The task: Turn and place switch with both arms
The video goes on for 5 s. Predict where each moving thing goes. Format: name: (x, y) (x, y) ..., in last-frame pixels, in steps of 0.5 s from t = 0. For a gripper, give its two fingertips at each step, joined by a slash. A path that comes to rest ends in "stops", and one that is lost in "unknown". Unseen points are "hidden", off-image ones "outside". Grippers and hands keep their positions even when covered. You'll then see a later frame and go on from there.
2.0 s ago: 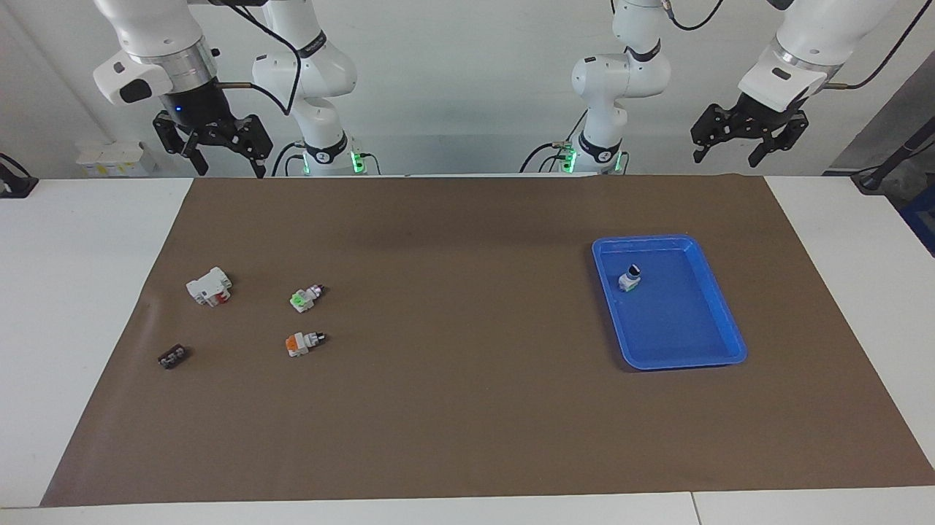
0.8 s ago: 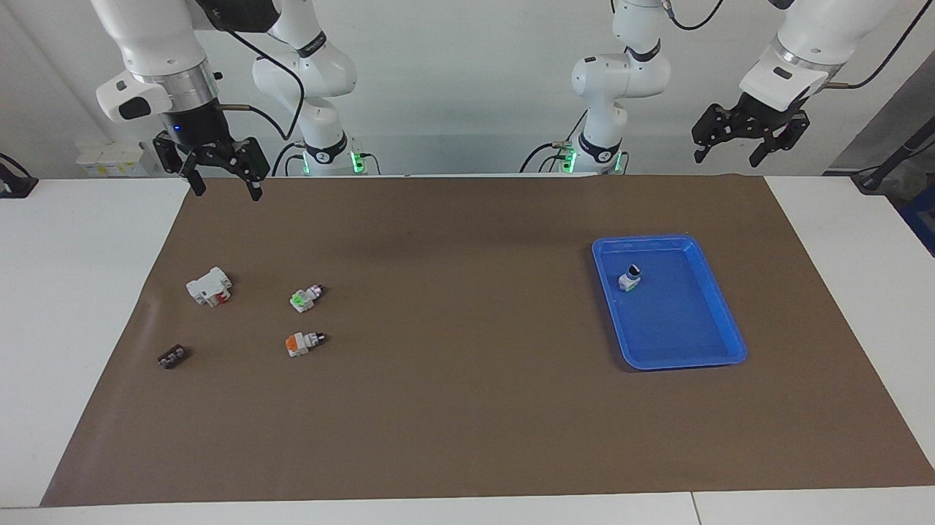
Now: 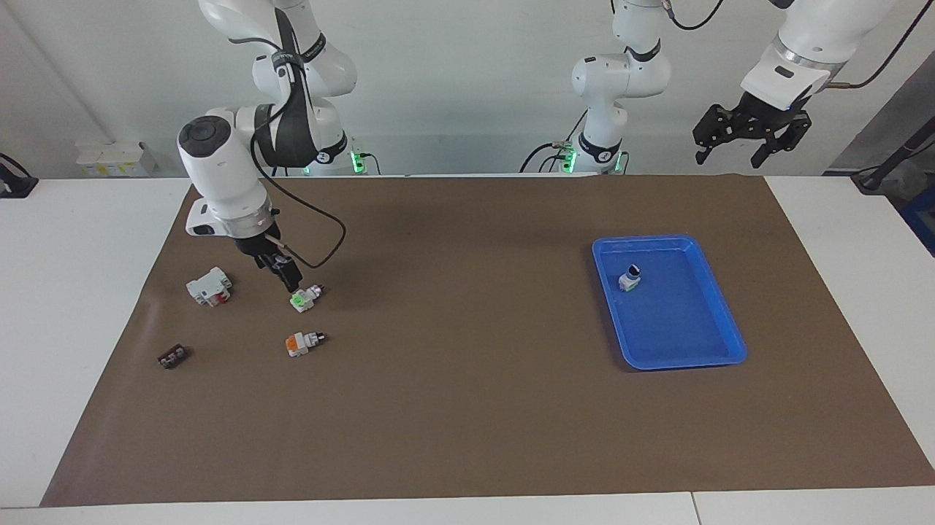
white and green rotary switch: (305, 299) (305, 299) (305, 298) (338, 282) (404, 239) (472, 182) (505, 175) (523, 172) (523, 172) (525, 171) (538, 168)
robot's left gripper: (702, 160)/(754, 163) (701, 160)/(753, 163) (700, 160)/(752, 164) (702, 162)/(754, 166) (693, 172)/(743, 175) (647, 169)/(677, 170) (594, 156)/(616, 157) (555, 144)/(573, 153) (552, 136)/(581, 156) (555, 146)/(571, 161) (543, 144)/(558, 160)
robot's right gripper: (265, 267)/(293, 289) (284, 290)/(306, 314) (300, 297)/(313, 313) (331, 289)/(337, 302) (411, 235)/(414, 251) (478, 177)/(483, 193) (512, 172)/(515, 189) (526, 171)/(528, 188) (526, 172)/(528, 188) (528, 171)/(530, 187) (543, 166)/(545, 182)

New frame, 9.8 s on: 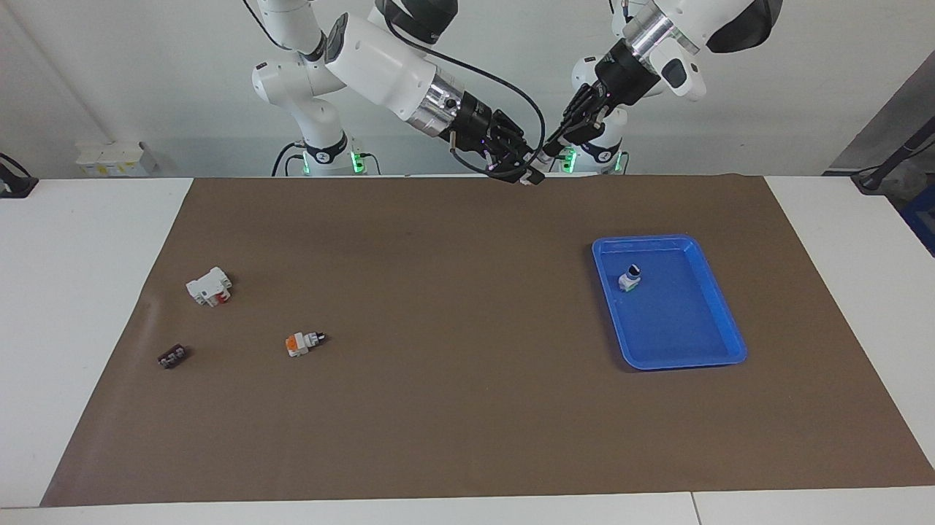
white and green rotary switch: (536, 166) (538, 168) (540, 169) (541, 172) (551, 177) (569, 191) (597, 212) (628, 227) (652, 243) (663, 283) (664, 302)
robot's left gripper: (550, 151)/(550, 149) (553, 154)/(552, 150) (556, 155)/(555, 152) (556, 158)/(555, 154) (568, 160)/(566, 156) (593, 179)/(591, 175) (615, 200)/(613, 197) (647, 213)/(647, 210) (660, 227)/(662, 225) (674, 276)/(676, 274) (674, 293)/(676, 291)
robot's right gripper: (541, 163)/(542, 179) (543, 165)/(544, 181) (545, 167)/(546, 183) (545, 169)/(546, 185) (532, 152)/(537, 185) (489, 151)/(497, 180) (425, 190)/(444, 208) (307, 226)/(346, 235) (210, 223)/(260, 225) (212, 177)/(266, 179) (208, 172)/(263, 173)

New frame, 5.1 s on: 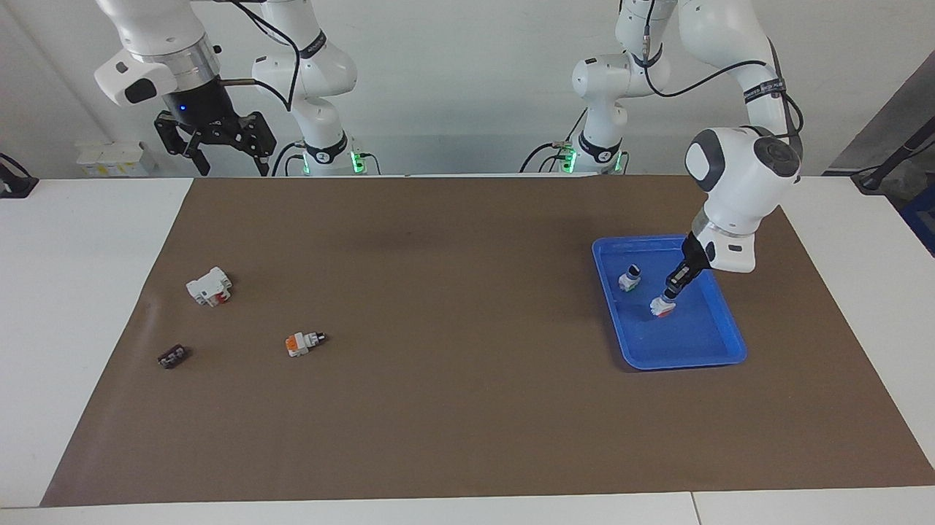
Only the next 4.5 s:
robot's left gripper: (671, 296)/(673, 294) (660, 288)/(667, 285) (674, 266)/(715, 262) (700, 228)/(751, 231) (703, 170)/(754, 175) (700, 152)/(751, 156) stops

